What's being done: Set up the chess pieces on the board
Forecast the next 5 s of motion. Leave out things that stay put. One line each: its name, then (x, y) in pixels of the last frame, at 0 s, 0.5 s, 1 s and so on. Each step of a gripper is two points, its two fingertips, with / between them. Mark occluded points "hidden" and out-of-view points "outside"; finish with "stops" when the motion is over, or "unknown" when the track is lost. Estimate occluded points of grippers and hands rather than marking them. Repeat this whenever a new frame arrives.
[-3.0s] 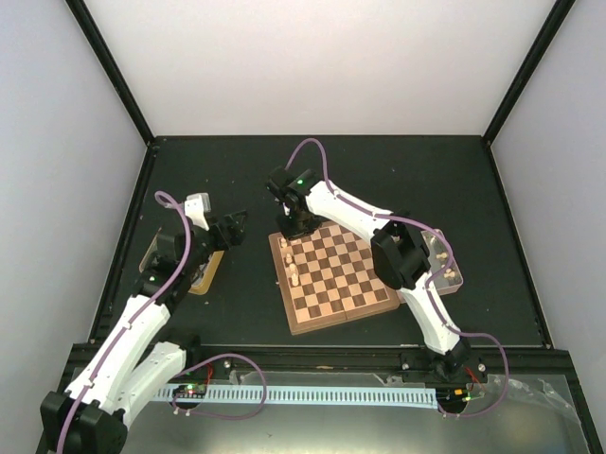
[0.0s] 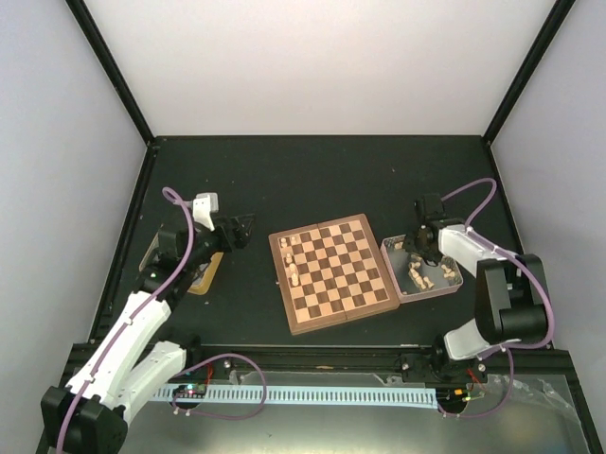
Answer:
light wooden pawn: (417, 258) (417, 258) hidden hidden hidden (353, 252) (343, 251) (332, 248) (329, 246) hidden hidden
left gripper: (255, 215)/(251, 231) (256, 215)/(251, 231) (257, 215)/(252, 231) (258, 216)/(252, 232) (265, 220)/(258, 236) (298, 238)/(309, 255) (319, 247)/(335, 260) (328, 248)/(336, 255) (330, 247)/(333, 252) (330, 246)/(332, 249) (316, 245)/(318, 249)
right gripper: (411, 253)/(423, 258) (411, 253)/(422, 258) (412, 258)/(420, 261) (413, 258)/(419, 260) (409, 249)/(415, 253) (370, 247)/(374, 253) (342, 245)/(345, 253) (331, 243)/(334, 251) (329, 241)/(332, 250) (327, 237)/(332, 255) (354, 227)/(361, 247)

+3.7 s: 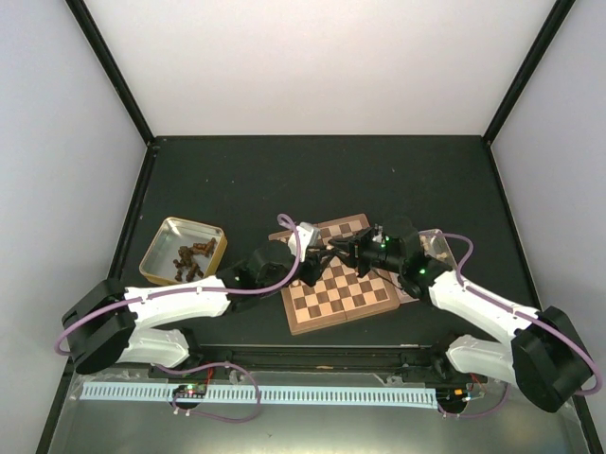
light wooden pawn: (329, 247) (329, 246) hidden hidden hidden hidden hidden (297, 250) stops
left gripper: (330, 247)/(334, 253) (330, 247)/(332, 251) (325, 246)/(327, 249) (311, 246)/(313, 250) (299, 249)/(303, 251) (296, 249)/(301, 251) (296, 249)/(301, 251) (294, 247)/(303, 250) (291, 242)/(302, 245) (288, 239)/(299, 242) (289, 239)/(299, 241)
right gripper: (329, 242)/(332, 250) (329, 240)/(332, 250) (338, 232)/(344, 252) (360, 228)/(368, 248) (367, 233)/(379, 252) (368, 234)/(379, 252) (368, 234)/(380, 252) (369, 234)/(381, 252) (377, 234)/(386, 252) stops

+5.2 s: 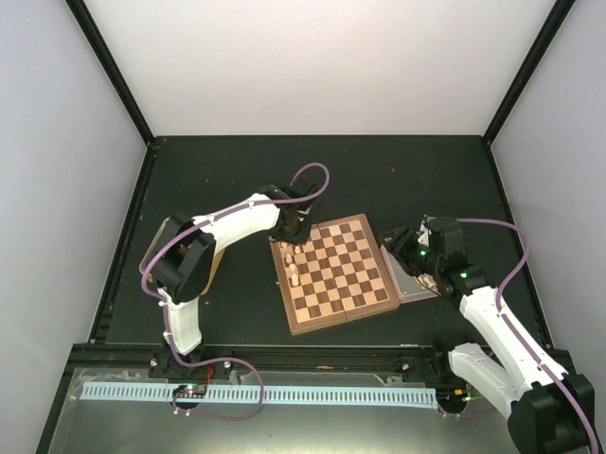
light wooden chess piece: (420, 283) (420, 283) (420, 283) (420, 283) (420, 283) (418, 282) (414, 267) (367, 236) (337, 237) (331, 234) (329, 233)
left gripper: (290, 239)/(298, 241) (291, 238)/(300, 240) (288, 233)/(294, 239) (284, 227)/(285, 238) (287, 219)/(281, 238) (288, 217)/(281, 236) (292, 219)/(285, 236) (315, 231)/(322, 236) (316, 229)/(331, 240) (320, 231)/(331, 239) (321, 235)/(329, 240)
right gripper: (381, 236)/(390, 253) (381, 236)/(390, 253) (390, 241)/(398, 255) (404, 250)/(410, 260) (408, 270)/(423, 275) (412, 274)/(421, 277) (409, 257)/(416, 261) (370, 226)/(373, 234) (340, 228)/(342, 236) (333, 228)/(335, 236) (331, 227)/(334, 235)

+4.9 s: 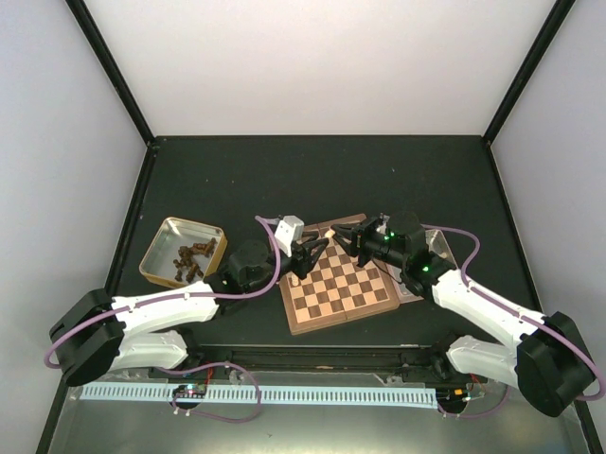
left gripper: (320, 235)/(329, 240) (324, 235)/(328, 239) (320, 240)/(323, 244) (319, 246)/(322, 249) (306, 260)/(311, 262) (299, 257)/(304, 260) (298, 257)/(305, 260) (300, 253)/(311, 257) (314, 240)/(324, 244) (324, 232)/(333, 237) (330, 231)/(336, 236)
right gripper: (331, 227)/(334, 236) (331, 225)/(334, 235) (342, 225)/(345, 233) (366, 224)/(369, 232) (377, 233)/(380, 242) (379, 234)/(381, 243) (379, 234)/(381, 243) (374, 232)/(376, 241) (355, 226)/(359, 234) (343, 223)/(346, 230) (336, 224)/(339, 231)

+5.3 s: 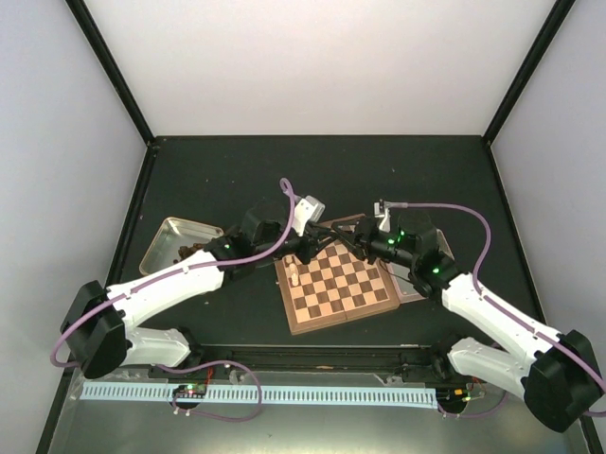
light wooden chess piece: hidden (335, 242) hidden hidden hidden hidden hidden hidden hidden hidden (299, 302)
left gripper: (332, 230)/(337, 236) (332, 237)/(337, 245) (316, 233)/(319, 245) (289, 223)/(289, 239) (262, 212)/(258, 233) stops
right gripper: (332, 224)/(335, 231) (335, 230)/(336, 235) (331, 245)/(332, 251) (322, 268)/(326, 274) (314, 292)/(319, 296) (294, 303)/(300, 306) (295, 301)/(301, 305) (295, 301)/(302, 305) (294, 300)/(304, 305) (325, 278)/(335, 285) (379, 255)/(388, 263)

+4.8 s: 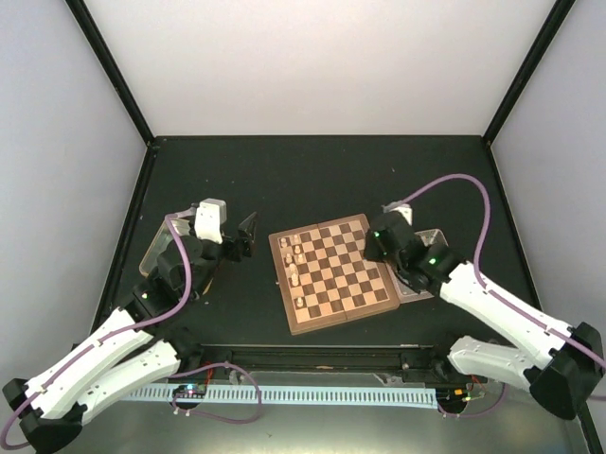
light wooden pawn: hidden hidden hidden (415, 266) hidden hidden hidden hidden (356, 229) (339, 247) (338, 253)
left gripper: (257, 212)/(255, 231) (264, 214)/(262, 232) (266, 214)/(264, 232) (268, 214)/(265, 232) (268, 214)/(265, 232) (268, 215)/(265, 232) (270, 215)/(267, 232) (285, 220)/(286, 233) (315, 229)/(324, 236) (333, 236)/(337, 246) (337, 249)/(338, 254)
right gripper: (365, 252)/(373, 259) (408, 263)/(420, 272) (407, 260)/(420, 268) (406, 256)/(420, 263) (407, 262)/(419, 267) (408, 268)/(418, 272) (409, 264)/(415, 268) (391, 246)/(394, 251) (355, 233)/(356, 238) (339, 249)/(339, 255) (338, 254)/(336, 261)

